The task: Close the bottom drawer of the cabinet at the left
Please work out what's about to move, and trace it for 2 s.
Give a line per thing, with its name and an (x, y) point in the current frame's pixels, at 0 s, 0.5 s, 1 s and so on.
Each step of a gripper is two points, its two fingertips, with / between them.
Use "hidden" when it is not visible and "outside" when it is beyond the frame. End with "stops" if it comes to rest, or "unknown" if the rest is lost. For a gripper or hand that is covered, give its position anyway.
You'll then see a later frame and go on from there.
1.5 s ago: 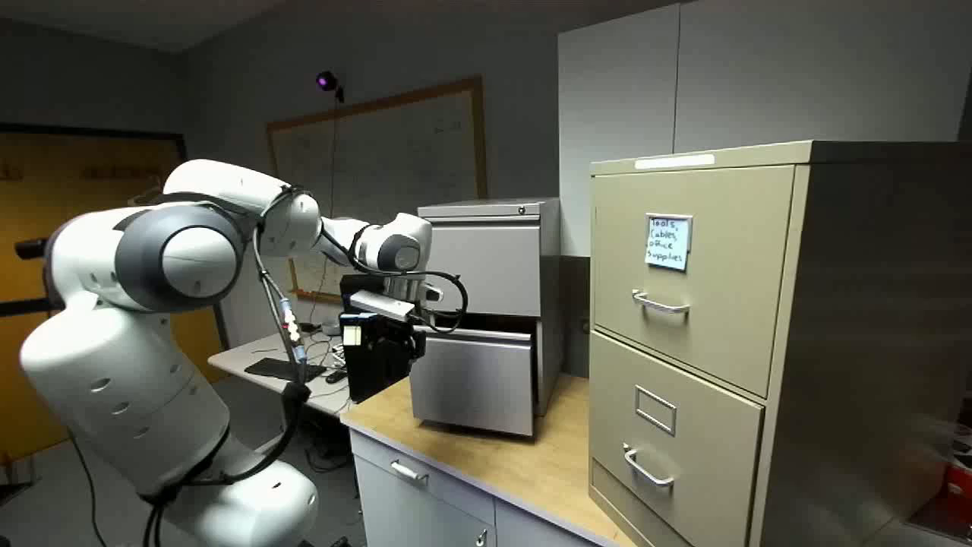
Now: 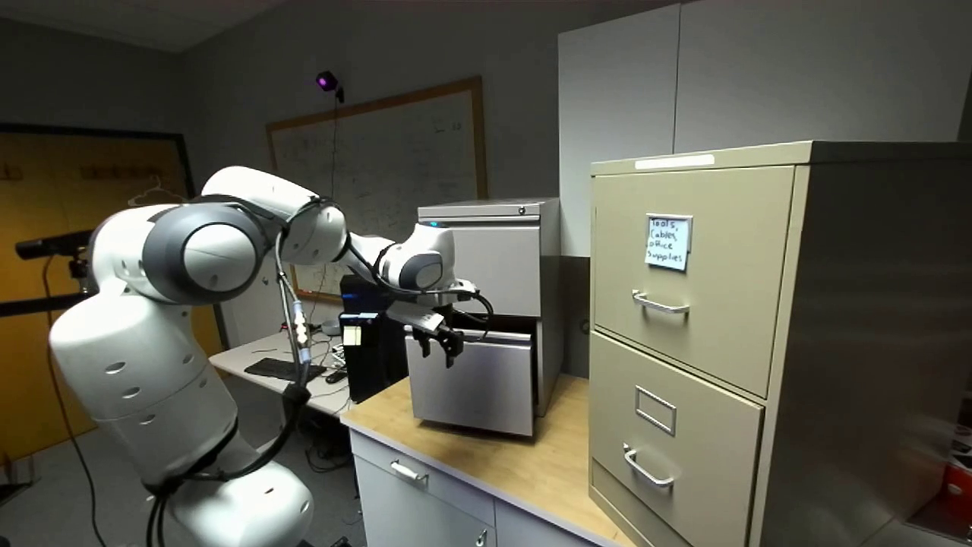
gripper: (450, 365)/(427, 356) (474, 364)/(469, 360) (480, 343)/(479, 343) (480, 339)/(480, 339) (482, 332)/(482, 332)

